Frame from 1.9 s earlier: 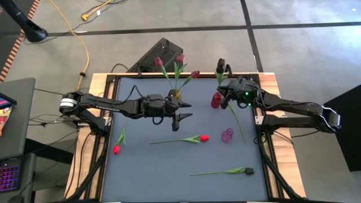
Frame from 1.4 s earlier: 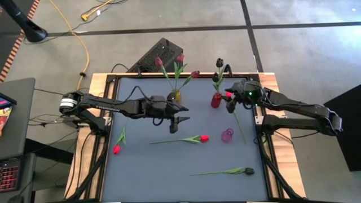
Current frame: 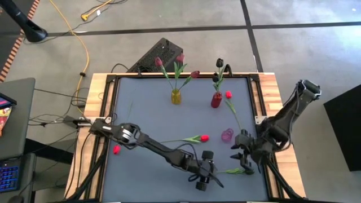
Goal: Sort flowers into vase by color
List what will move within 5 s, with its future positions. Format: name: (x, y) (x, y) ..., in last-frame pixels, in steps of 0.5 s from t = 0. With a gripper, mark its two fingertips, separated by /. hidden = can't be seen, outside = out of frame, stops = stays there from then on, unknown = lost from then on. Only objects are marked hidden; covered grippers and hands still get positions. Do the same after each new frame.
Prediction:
black tulip: (225, 172) (225, 172) (224, 173) (215, 169) (213, 175) (214, 177) (218, 167) (222, 154) (222, 150) stops
robot's left gripper: (216, 170)/(215, 178) (213, 166)/(212, 173) (211, 170)/(211, 170) (206, 161)/(206, 161) (200, 168)/(199, 168) (202, 176)/(202, 176) (205, 159)/(205, 159) (207, 155)/(207, 155) (207, 152)/(207, 152) stops
robot's right gripper: (231, 158)/(232, 150) (234, 165)/(235, 156) (233, 164)/(234, 155) (230, 161)/(230, 152) (229, 155)/(229, 146) (228, 153)/(228, 143) (216, 160)/(214, 148) (213, 159)/(209, 148) (213, 160)/(210, 148) (210, 154)/(208, 146) (209, 150)/(209, 149)

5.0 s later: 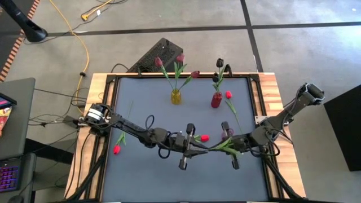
black tulip: (222, 148) (228, 133) (233, 107) (233, 95) (232, 86) (228, 86) (227, 85) (225, 83) (226, 86) stops
robot's left gripper: (208, 149)/(208, 151) (206, 136)/(206, 145) (194, 126)/(196, 134) (188, 126)/(190, 134) (183, 125)/(185, 133) (183, 125)/(185, 133) (183, 125)/(185, 133) (183, 126)/(185, 134) (183, 130)/(185, 138) (183, 132)/(185, 141) (184, 133)/(185, 141)
robot's right gripper: (209, 150)/(209, 149) (218, 133)/(218, 133) (226, 107)/(226, 107) (228, 94)/(228, 94) (230, 88)/(230, 88) (226, 88)/(226, 88) (225, 87)/(225, 87) (223, 87)/(223, 87) (222, 89)/(224, 87) (229, 97)/(235, 92) (234, 114)/(240, 110)

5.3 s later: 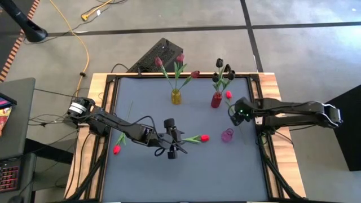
red tulip: (235, 114) (235, 114) (236, 110) (236, 105) (236, 100) (241, 89) (245, 86) (244, 105) (240, 113) (235, 117) (232, 119)
robot's right gripper: (235, 117)/(241, 113) (233, 118)/(240, 115) (234, 120)/(236, 119) (237, 111)/(237, 111) (237, 103)/(237, 103) (243, 96)/(243, 96) (244, 94)/(244, 94) (242, 112)/(242, 112) (237, 119)/(237, 119) (233, 121)/(233, 121) (231, 122)/(231, 122)

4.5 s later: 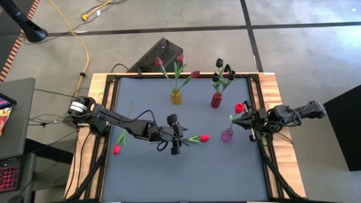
red tulip: (235, 117) (232, 119) (227, 125) stops
red tulip: (182, 140) (182, 140) (182, 140) (182, 140) (182, 140) (182, 140) (188, 133) (192, 117) (202, 106) (213, 96) (219, 99)
robot's left gripper: (188, 130)/(189, 138) (188, 130)/(189, 138) (188, 131)/(189, 139) (187, 139)/(187, 147) (181, 137)/(181, 144) (180, 138)/(180, 141) (186, 135)/(186, 135) (191, 117)/(191, 117) (199, 107)/(199, 107) (208, 99)/(208, 99) (214, 101)/(214, 101)
robot's right gripper: (233, 121)/(233, 121) (231, 122)/(231, 122) (231, 125)/(230, 121) (235, 127)/(232, 120) (238, 131)/(235, 124) (239, 132)/(235, 125) (242, 133)/(237, 126) (248, 127)/(243, 119) (247, 118)/(244, 110) (234, 103)/(235, 95) (220, 107)/(220, 95)

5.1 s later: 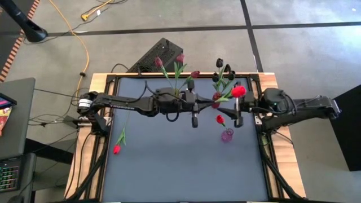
red tulip: (220, 100) (221, 100) (221, 100) (228, 102) (235, 104) (240, 107) (237, 114) (234, 121) (231, 124) (230, 119) (230, 119)
robot's left gripper: (214, 102)/(214, 102) (214, 103)/(214, 103) (214, 102)/(214, 102) (205, 95)/(206, 101) (190, 105)/(192, 112) (170, 109)/(172, 114) (163, 107)/(165, 113) (163, 108)/(166, 113) (164, 110)/(166, 115) (152, 120)/(154, 124) (128, 124)/(132, 126)
robot's right gripper: (217, 108)/(218, 95) (215, 106)/(215, 94) (214, 102)/(214, 97) (223, 96)/(223, 94) (236, 101)/(236, 100) (238, 108)/(238, 107) (234, 114)/(234, 113) (231, 123)/(232, 121) (233, 128)/(233, 120) (240, 131)/(240, 121) (240, 131)/(239, 121)

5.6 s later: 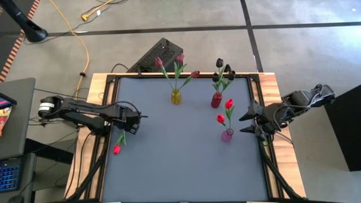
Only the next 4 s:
red tulip: (124, 130) (125, 130) (141, 125) (164, 130) (170, 134) (181, 136) (193, 140) stops
robot's left gripper: (123, 125)/(127, 127) (125, 129)/(126, 129) (147, 121)/(147, 121) (167, 126)/(167, 126) (170, 133)/(169, 133) (184, 131)/(184, 131) (199, 132)/(199, 132) stops
robot's right gripper: (240, 131)/(239, 121) (241, 132)/(240, 122) (244, 132)/(243, 121) (247, 140)/(244, 130) (247, 163)/(237, 153) (224, 148)/(221, 137) (205, 134)/(204, 132) (198, 124)/(194, 125) (197, 123)/(195, 124)

